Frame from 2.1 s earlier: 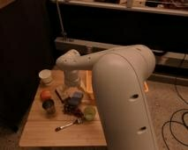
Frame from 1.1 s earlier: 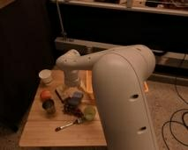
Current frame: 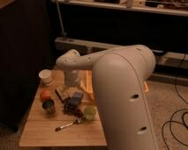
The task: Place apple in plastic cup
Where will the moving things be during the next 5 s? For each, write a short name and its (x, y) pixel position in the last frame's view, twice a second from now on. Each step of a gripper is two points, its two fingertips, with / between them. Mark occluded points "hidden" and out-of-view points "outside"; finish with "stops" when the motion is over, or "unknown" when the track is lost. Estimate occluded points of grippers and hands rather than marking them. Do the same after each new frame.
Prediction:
red apple: (46, 95) (46, 95) (46, 95) (46, 95) (46, 95) (46, 95) (46, 95) (45, 95) (43, 95) (45, 91) (53, 86)
robot's right gripper: (64, 92)/(84, 91) (56, 87)/(75, 84) (45, 89)/(64, 84) (38, 93)/(57, 85) (37, 93)/(55, 85) (36, 96)/(53, 87) (35, 99)/(51, 89) (37, 98)/(46, 93) (40, 96)/(41, 95) (41, 90)/(43, 89) (55, 82)/(56, 82)

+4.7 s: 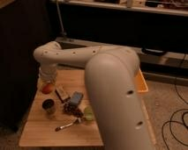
red apple: (47, 88) (58, 85) (71, 83) (88, 85) (85, 84) (85, 84) (81, 89) (82, 97) (88, 99) (89, 102) (90, 105)
robot's right gripper: (47, 86)/(48, 86) (58, 82)/(60, 81) (72, 80)/(73, 80) (89, 81)/(90, 81) (87, 81)/(88, 81) (86, 81)/(87, 81) (83, 85)/(84, 85) (84, 94)/(86, 94) (89, 97)/(91, 97) (92, 103)/(93, 103) (92, 105)/(93, 105)

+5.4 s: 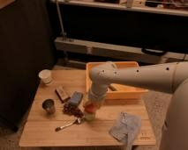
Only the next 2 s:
robot's right gripper: (92, 106)/(93, 106) (91, 105)/(92, 105) (89, 104)/(94, 104) (83, 103)/(100, 104) (81, 103)/(101, 104)

